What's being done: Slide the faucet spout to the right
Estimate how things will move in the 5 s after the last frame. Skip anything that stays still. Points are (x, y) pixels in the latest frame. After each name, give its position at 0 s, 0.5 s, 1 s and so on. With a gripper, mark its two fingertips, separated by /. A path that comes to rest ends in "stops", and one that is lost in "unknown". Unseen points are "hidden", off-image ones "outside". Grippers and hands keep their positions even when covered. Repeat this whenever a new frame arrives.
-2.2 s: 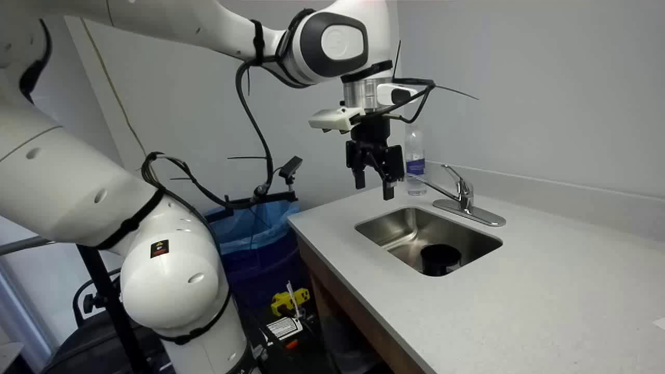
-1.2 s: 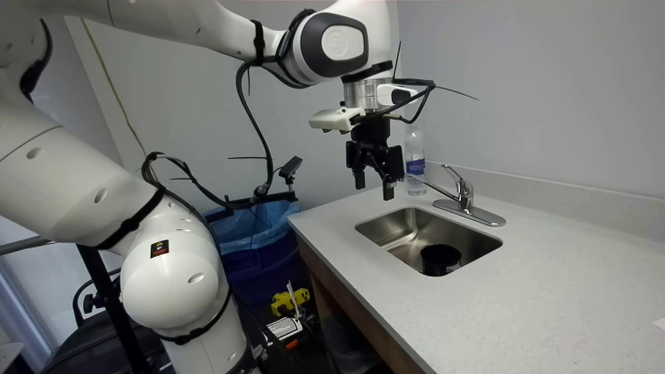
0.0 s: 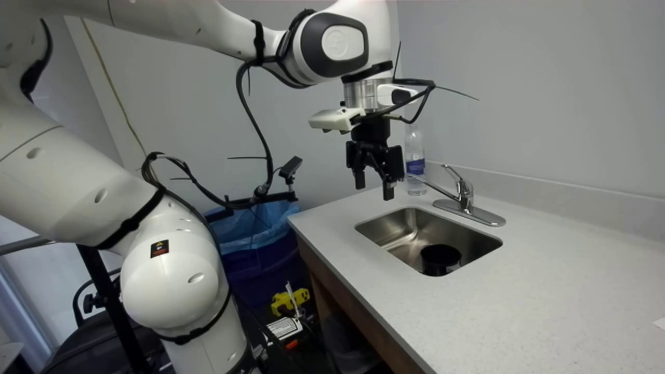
gripper: (389, 199)/(363, 189) (399, 192)/(372, 184) (410, 181)/(383, 176) (412, 177)/(384, 173) (412, 177)/(384, 173) (414, 181)/(387, 177) (417, 175)/(390, 171) (418, 166)/(392, 163) (419, 163)/(393, 161) (420, 169)/(394, 166) (424, 172)/(398, 169)

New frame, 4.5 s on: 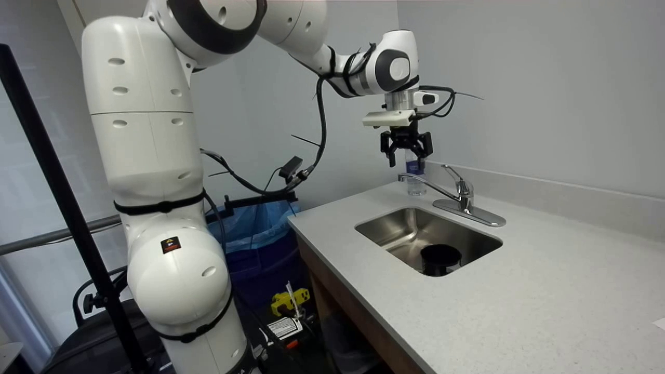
gripper: (421, 169)/(395, 166) (423, 172)/(398, 169) (422, 166)/(397, 163) (428, 164)/(404, 162) (428, 173)/(405, 171) (427, 177)/(404, 174) (426, 179)/(403, 175) (424, 182)/(401, 178) (424, 184)/(401, 180) (428, 187)/(404, 182) (435, 189)/(412, 183)

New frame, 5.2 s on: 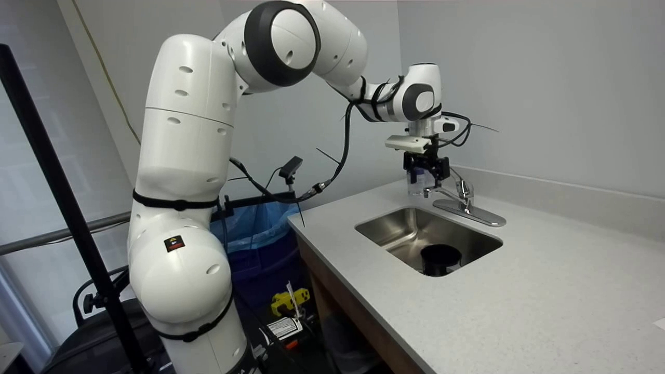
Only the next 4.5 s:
chrome faucet spout: (444, 192) (452, 194) (457, 195) (462, 196) stops
gripper: (438, 190)/(415, 183) (446, 194)/(424, 187) (457, 200)/(436, 191) (465, 197)/(444, 189) (488, 191)/(465, 183) (489, 180)/(466, 173) (470, 146)/(448, 140) (453, 133)/(429, 127) (443, 132)/(419, 127) (443, 132)/(418, 127)

